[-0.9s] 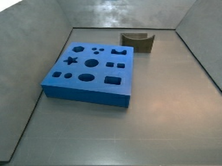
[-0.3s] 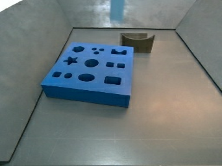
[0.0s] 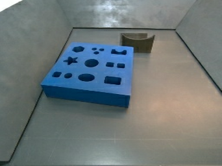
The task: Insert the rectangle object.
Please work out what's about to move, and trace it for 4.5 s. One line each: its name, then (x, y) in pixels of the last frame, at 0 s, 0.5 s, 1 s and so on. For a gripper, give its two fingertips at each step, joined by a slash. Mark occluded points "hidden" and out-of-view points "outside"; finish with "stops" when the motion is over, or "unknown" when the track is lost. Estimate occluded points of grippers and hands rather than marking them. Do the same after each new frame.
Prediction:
light blue rectangular peg: hidden (106, 5) (107, 17) (112, 38) (116, 46) (118, 51) (121, 56) (116, 62) (109, 63) (111, 80)
gripper: outside outside (118, 10)/(101, 6) (118, 41)/(107, 35) (127, 55)/(119, 47) (123, 58)/(120, 49) (121, 58)/(123, 50) (115, 66)/(117, 57) (107, 70)/(110, 61) (109, 83)/(112, 74)

